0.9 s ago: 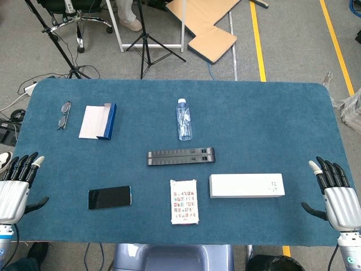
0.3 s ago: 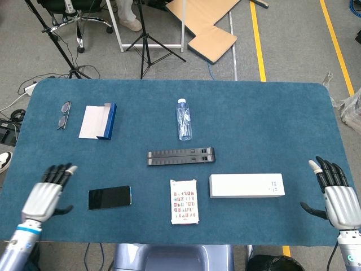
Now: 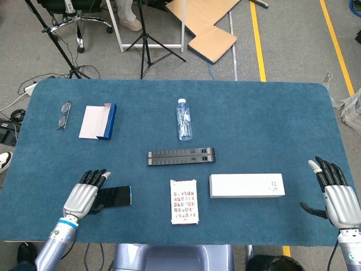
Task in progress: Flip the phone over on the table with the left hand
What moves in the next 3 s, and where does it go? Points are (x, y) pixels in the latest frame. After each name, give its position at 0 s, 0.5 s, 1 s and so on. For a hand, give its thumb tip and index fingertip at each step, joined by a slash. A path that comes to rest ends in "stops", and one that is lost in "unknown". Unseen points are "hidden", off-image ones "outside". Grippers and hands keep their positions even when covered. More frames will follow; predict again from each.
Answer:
light blue smartphone: (110, 198) (110, 198) (110, 197) (107, 193) (107, 195) (110, 174) (110, 174)
left robot hand: (103, 206)/(109, 173) (109, 210)/(117, 179) (111, 209)/(116, 179) (105, 201)/(114, 184) (105, 198)/(114, 190) (109, 167)/(117, 147) (80, 167)/(76, 128)

